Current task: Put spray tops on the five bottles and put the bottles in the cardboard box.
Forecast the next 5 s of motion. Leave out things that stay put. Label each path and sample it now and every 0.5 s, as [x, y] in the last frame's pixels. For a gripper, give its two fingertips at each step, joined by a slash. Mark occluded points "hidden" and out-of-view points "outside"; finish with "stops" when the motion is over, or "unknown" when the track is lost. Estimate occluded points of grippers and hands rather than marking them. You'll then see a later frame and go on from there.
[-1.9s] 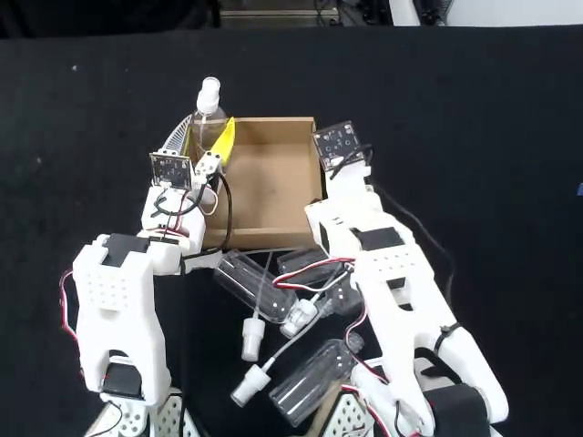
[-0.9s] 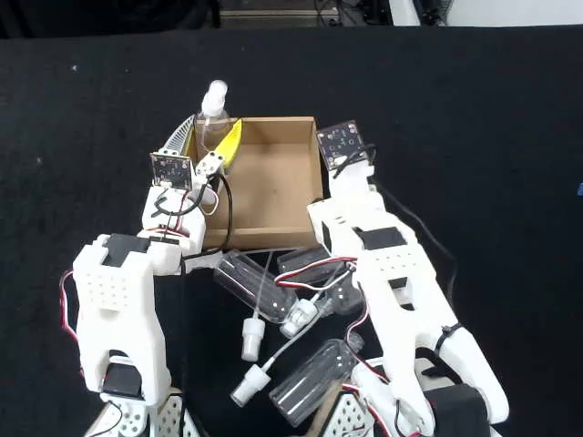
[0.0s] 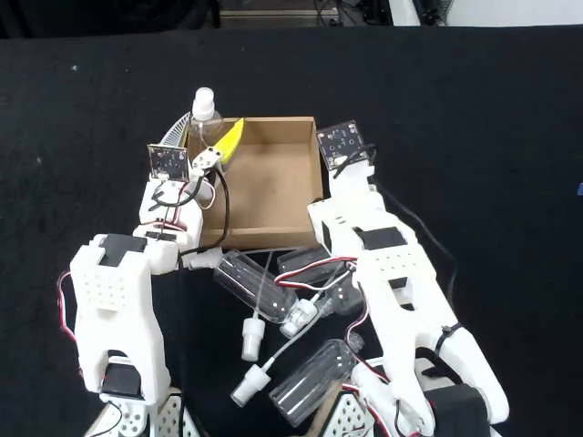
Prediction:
cardboard box: [255, 182] [255, 182] [255, 182] [257, 182] [267, 184] [277, 186] [281, 187] [271, 186] [261, 185] [257, 183] [253, 182]
clear bottle with spray top: [208, 132] [208, 131] [208, 131] [209, 132] [218, 136] [227, 140] [231, 143] [222, 140] [214, 135] [211, 134] [209, 132]
white spray top: [223, 257] [223, 257] [223, 257] [223, 257] [223, 261] [223, 264] [222, 266] [216, 265] [207, 263] stops
left gripper: [189, 112]/[244, 117] [188, 109]/[244, 114] [180, 115]/[238, 121] [167, 140]/[228, 147] [183, 183]/[238, 193] [198, 225]/[248, 239] [182, 241]/[233, 249] [149, 227]/[199, 230] [146, 227]/[193, 229] [149, 230]/[196, 235] [152, 234]/[199, 242]
right gripper: [330, 217]/[341, 214] [330, 217]/[341, 214] [330, 217]/[341, 214] [332, 217]/[343, 214] [345, 216]/[356, 214] [357, 215]/[368, 213] [356, 215]/[367, 213] [336, 218]/[347, 215] [328, 220]/[339, 217] [335, 219]/[346, 216] [343, 219]/[354, 216]

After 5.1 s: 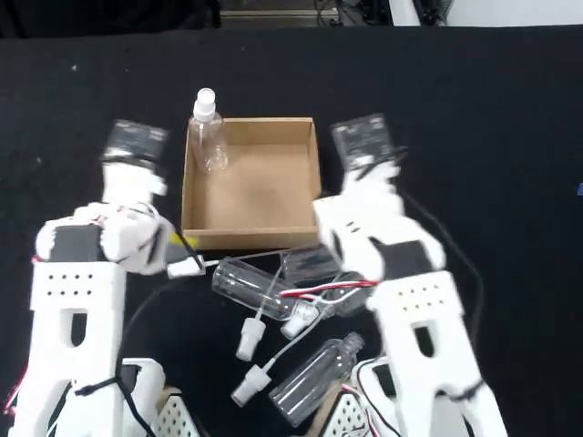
clear plastic bottle: [261, 292] [261, 292] [261, 292] [261, 292] [261, 292] hidden hidden [119, 280] [28, 287] [30, 300] [25, 299]
clear plastic bottle: [327, 259] [327, 259] [327, 259] [327, 259] [327, 259] [327, 259] [327, 259] [325, 258] [315, 252] [310, 245] [309, 243]
clear plastic bottle: [367, 286] [367, 286] [367, 286] [367, 286] [367, 286] [367, 286] [367, 286] [363, 284] [347, 275] [337, 273] [336, 273]
white spray top: [257, 323] [257, 323] [257, 323] [254, 323] [249, 324] [249, 326] [251, 329] [250, 328] [246, 327] [237, 324] [235, 323]
white spray top: [312, 306] [312, 306] [312, 306] [312, 306] [312, 306] [312, 306] [312, 306] [310, 304] [301, 296] [295, 291] [293, 290]
white spray top: [265, 369] [265, 369] [265, 369] [265, 369] [265, 369] [265, 369] [265, 369] [264, 368] [260, 366] [252, 361] [256, 363]
left gripper: [153, 235]/[200, 243] [249, 281]/[256, 327] [263, 279]/[274, 328] [271, 284]/[279, 337] [270, 285]/[275, 336] [261, 287]/[264, 325] [233, 279]/[241, 317] [123, 254]/[150, 283] [31, 272]/[66, 297] [30, 287]/[61, 309] [25, 288]/[59, 312]
right gripper: [344, 218]/[355, 216] [423, 249]/[434, 250] [438, 295]/[449, 297] [433, 301]/[443, 304] [432, 302]/[443, 305] [432, 302]/[443, 305] [429, 301]/[440, 304] [410, 292]/[421, 293] [374, 277]/[384, 274] [364, 274]/[375, 269] [381, 255]/[392, 250]

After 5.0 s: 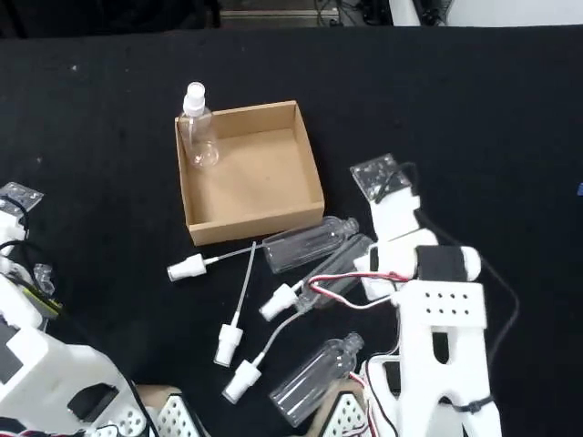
clear plastic bottle: [25, 299] [32, 305] [27, 287] [72, 252] [95, 246] [101, 248] [102, 249] [99, 253] [72, 265] [29, 282] [8, 299]
clear plastic bottle: [336, 273] [336, 273] [336, 273] [336, 273] [336, 273] [343, 279] [348, 283] stops
left gripper: [25, 288]/[59, 312] [32, 291]/[64, 317] [25, 264]/[65, 274] [50, 221]/[89, 213] [68, 212]/[107, 200] [75, 214]/[114, 202] [75, 215]/[114, 203] [71, 216]/[111, 204] [46, 232]/[74, 218] [8, 259]/[15, 240] outside
right gripper: [381, 255]/[392, 250] [384, 248]/[395, 243] [383, 229]/[394, 227] [345, 185]/[356, 184] [328, 176]/[339, 174] [326, 188]/[337, 187] [328, 196]/[339, 194] [332, 190]/[343, 187] [307, 235]/[314, 225] [264, 316]/[263, 294] [246, 339]/[239, 313]

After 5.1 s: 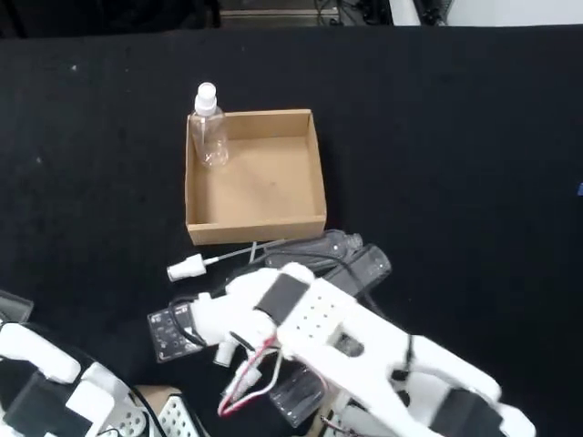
clear plastic bottle: [5, 302] [5, 302] [5, 302] [5, 302] [5, 302] [5, 302] [5, 302] [8, 299] [14, 293] [68, 249] [101, 245]
clear plastic bottle: [312, 253] [312, 253] [312, 253] [312, 253] [312, 253] [312, 253] [319, 252] hidden hidden [326, 250] [326, 250]
white spray top: [235, 323] [235, 323] [235, 323] [217, 318] [221, 321] [223, 324] [219, 311] [222, 266] [232, 200] hidden hidden
left gripper: outside outside outside outside outside outside outside outside outside [69, 198]/[111, 190] [70, 211]/[110, 201]
right gripper: [244, 341]/[235, 314] [244, 348]/[224, 326] [240, 348]/[222, 328] [219, 335]/[217, 311] [224, 342]/[215, 322] [224, 345]/[213, 329] [209, 327]/[207, 313] [204, 276]/[212, 261] [214, 205]/[228, 188] [425, 217]/[442, 216] [489, 265]/[504, 270]

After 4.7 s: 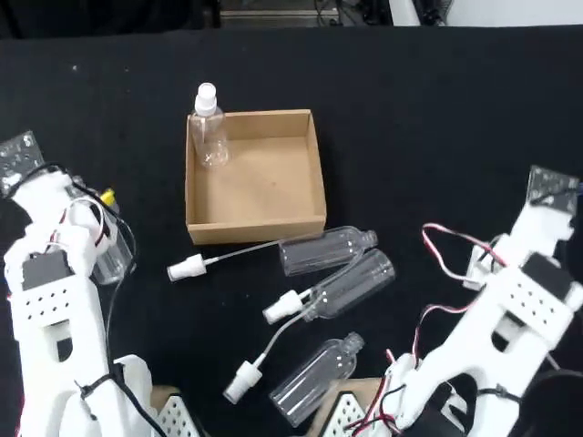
clear plastic bottle: [98, 235] [102, 252] [102, 252] [102, 252] [98, 250] [118, 237] [143, 221] [159, 209] [163, 203] [168, 197] [201, 205]
white spray top: hidden hidden hidden hidden hidden hidden hidden [266, 67] [255, 79] [243, 91] [237, 86]
left gripper: [69, 198]/[111, 190] [70, 219]/[109, 208] [70, 219]/[109, 208] [70, 219]/[109, 208] [64, 214]/[105, 207] [85, 203]/[128, 197] [113, 191]/[158, 185] [132, 180]/[179, 175] [136, 172]/[184, 168] [140, 165]/[189, 162] [177, 171]/[226, 175]
right gripper: [499, 246]/[514, 252] [483, 278]/[497, 282] [475, 300]/[488, 296] [474, 312]/[486, 304] [470, 259]/[485, 252] [394, 177]/[420, 169] [300, 90]/[338, 82] [240, 43]/[285, 35] [228, 56]/[272, 46] [217, 69]/[259, 57] [213, 63]/[255, 51]

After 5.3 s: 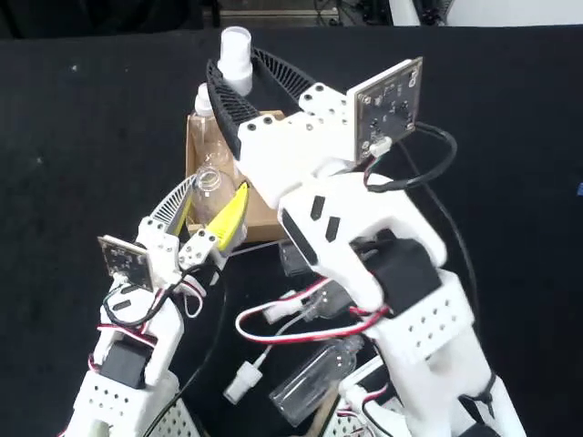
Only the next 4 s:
white spray top: [234, 84] [221, 77] [200, 95] [200, 96] [212, 85] [214, 90] [213, 107] [210, 129] [198, 173]
right gripper: [210, 60]/[252, 48] [197, 53]/[240, 38] [172, 74]/[216, 55] [172, 74]/[215, 56] [187, 60]/[230, 46] [191, 66]/[234, 51] [190, 86]/[232, 69] [189, 107]/[229, 88] [208, 130]/[231, 110]

